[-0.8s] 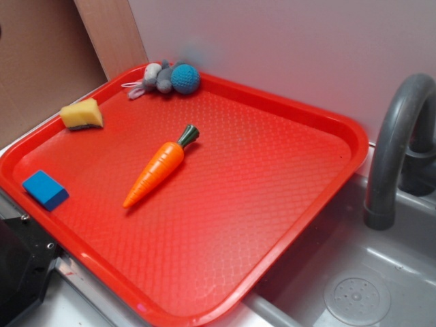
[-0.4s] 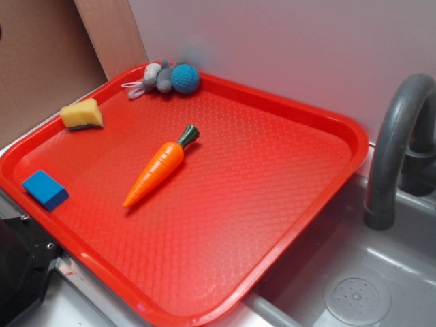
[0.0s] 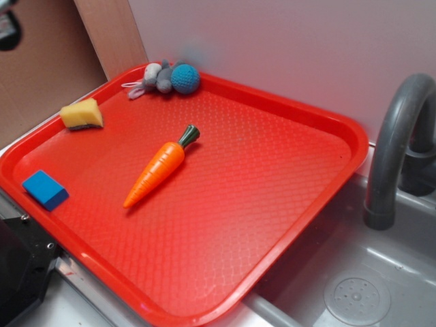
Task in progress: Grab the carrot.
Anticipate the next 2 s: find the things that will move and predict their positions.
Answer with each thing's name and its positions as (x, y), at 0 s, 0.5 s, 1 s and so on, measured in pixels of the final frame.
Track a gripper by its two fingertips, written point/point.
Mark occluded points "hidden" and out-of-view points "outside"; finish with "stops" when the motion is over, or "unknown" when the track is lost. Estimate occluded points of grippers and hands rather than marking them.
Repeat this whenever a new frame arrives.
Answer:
orange toy carrot: (161, 166) (162, 166) (162, 167) (153, 163) (121, 119)
robot's right gripper: outside/(16, 40) (101, 70)/(140, 84) (140, 153)/(175, 175) (158, 166)/(181, 183) (120, 117)/(145, 126)

